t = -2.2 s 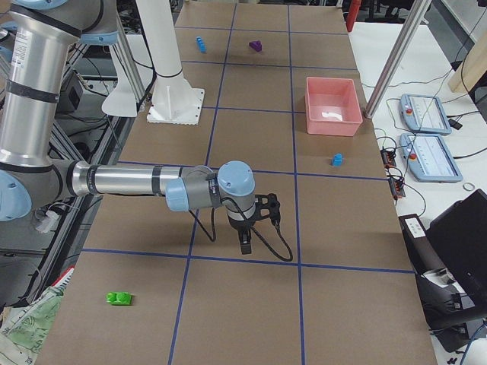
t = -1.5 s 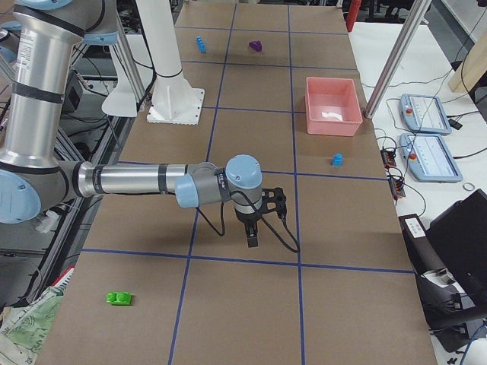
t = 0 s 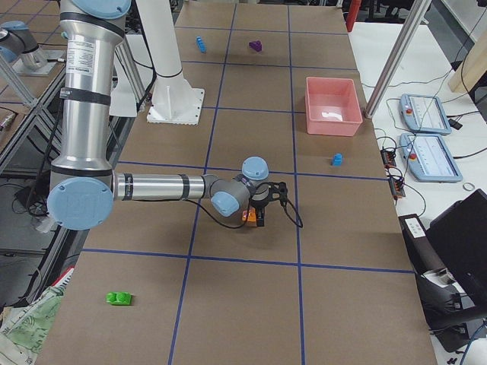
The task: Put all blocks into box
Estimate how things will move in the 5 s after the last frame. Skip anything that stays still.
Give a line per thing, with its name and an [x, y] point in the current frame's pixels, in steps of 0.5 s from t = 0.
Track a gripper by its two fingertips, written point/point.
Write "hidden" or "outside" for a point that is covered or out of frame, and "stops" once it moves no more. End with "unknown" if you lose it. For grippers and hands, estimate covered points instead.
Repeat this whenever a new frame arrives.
orange block: [250, 216] [259, 200] [269, 184] [279, 168] [309, 128] [327, 109] [331, 107] [328, 112] [325, 117] hidden hidden
robot's left gripper: outside outside outside outside outside outside outside outside outside outside/[276, 3] [275, 14]/[267, 17]
robot's right gripper: [261, 205]/[262, 224] [256, 209]/[257, 224] [259, 203]/[259, 210] [285, 167]/[286, 174] [317, 127]/[317, 134] [337, 104]/[337, 109] [334, 105]/[334, 109] [330, 110]/[331, 114] [332, 104]/[333, 114] [340, 99]/[343, 112] [337, 102]/[342, 116]

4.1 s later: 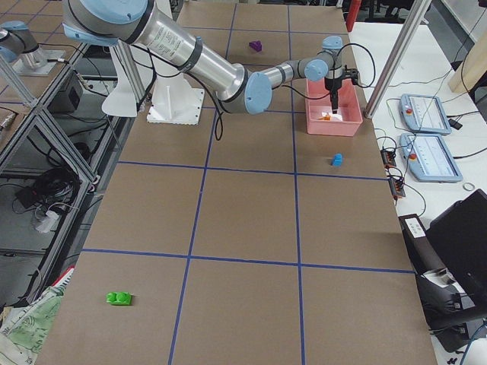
purple block: [256, 46] [256, 46] [256, 46] [256, 46] [256, 46] [256, 46] [257, 45] [260, 43] [278, 49] [301, 59] [311, 76]
robot's left gripper: outside outside/[274, 4] [273, 16]/[266, 19] [265, 30]/[256, 36] [259, 38]/[250, 43] [260, 44]/[252, 48] [258, 46]/[254, 48] [261, 43]/[258, 45] [277, 46]/[276, 48] [303, 58]/[305, 60] [327, 72]/[331, 74]
robot's right gripper: [334, 103]/[335, 114] [341, 99]/[344, 111] [336, 104]/[340, 118] [323, 117]/[328, 132] [316, 126]/[321, 143] [315, 127]/[320, 144] [315, 128]/[320, 145] [315, 132]/[320, 149] [318, 137]/[323, 154] [326, 144]/[331, 162] [330, 146]/[336, 163]

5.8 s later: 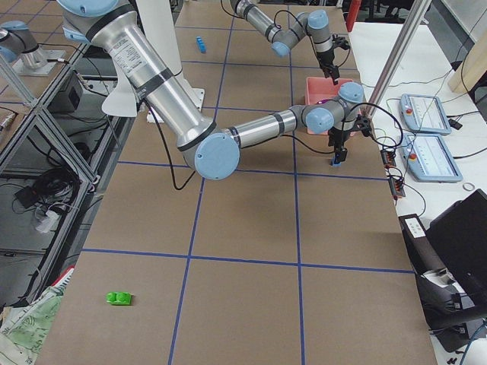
small blue block: [337, 160] [337, 160] [337, 160] [341, 153] [350, 138] [357, 126] hidden hidden hidden hidden hidden
robot's left gripper: [327, 79]/[335, 86] [319, 73]/[324, 80] [317, 71]/[321, 77] [316, 71]/[321, 78] [316, 71]/[320, 78] [313, 71]/[318, 77] [309, 69]/[313, 75] [305, 66]/[308, 73] [297, 59]/[299, 65] [277, 46]/[278, 50] [266, 41]/[266, 44]
robot's right gripper: [331, 147]/[336, 163] [338, 143]/[343, 158] [338, 151]/[341, 164] [337, 158]/[338, 163] [348, 147]/[349, 153] [358, 118]/[357, 124] [353, 105]/[351, 110] [348, 103]/[343, 115] [350, 97]/[347, 111] [342, 108]/[342, 124] [329, 123]/[329, 141]

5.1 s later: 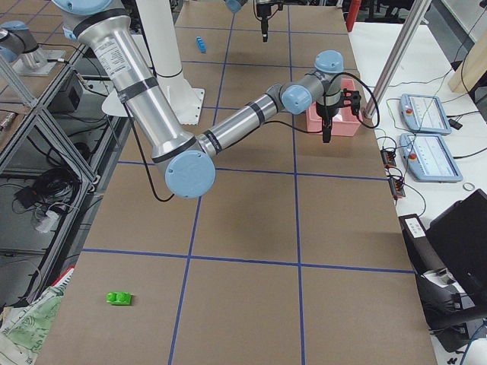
robot's left gripper: [265, 41]/[265, 44] [250, 42]/[245, 44] [236, 36]/[228, 39] [225, 33]/[214, 37] [213, 35]/[201, 38] [205, 38]/[193, 40] [203, 38]/[192, 41] [202, 40]/[192, 43] stops
robot's right gripper: [327, 124]/[327, 142] [306, 139]/[307, 158] [274, 154]/[274, 174] [264, 161]/[265, 181] stops

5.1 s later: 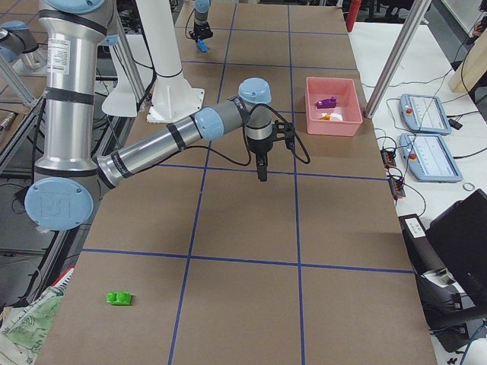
long blue block: [201, 44] [209, 44] [218, 43] [236, 44] [259, 46] [291, 53] [320, 60] [334, 75] [321, 96] stops
robot's left gripper: [200, 42]/[196, 43] [203, 40]/[198, 41] [214, 45]/[210, 46] [230, 48]/[227, 49] [250, 51]/[249, 52] [283, 59]/[282, 60] [315, 67]/[316, 68] [330, 74]/[333, 77] [310, 70]/[314, 76] [290, 53]/[288, 58] [285, 25]/[278, 31]
robot's right gripper: [263, 160]/[264, 180] [263, 160]/[264, 180] [261, 163]/[263, 183] [249, 180]/[253, 202] [237, 202]/[240, 226] [224, 226]/[227, 253] [217, 236]/[218, 263] [216, 237]/[216, 263] [205, 242]/[203, 269] [175, 252]/[171, 279] [155, 267]/[150, 295]

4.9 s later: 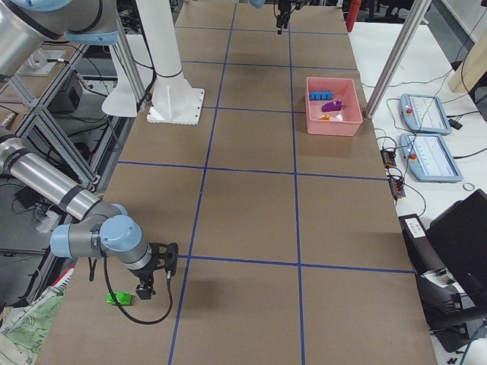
green block: [119, 299] [119, 299] [119, 299] [119, 299] [119, 299] [119, 299] [119, 299] [139, 292] [176, 279] [230, 252] [267, 232]
robot's left gripper: [284, 31]/[279, 36] [281, 9]/[273, 14] [279, 7]/[271, 12] [279, 6]/[270, 11] [279, 5]/[270, 10] [279, 4]/[271, 9] [279, 4]/[271, 9] [279, 4]/[270, 9] [273, 0]/[267, 6] outside outside
robot's right gripper: [158, 265]/[154, 292] [140, 275]/[134, 303] [130, 280]/[123, 308] [126, 279]/[119, 306] [127, 284]/[121, 305] [126, 288]/[121, 304] [125, 291]/[122, 301] [133, 289]/[130, 300] [171, 275]/[170, 286] [238, 245]/[237, 255] [289, 208]/[290, 217]

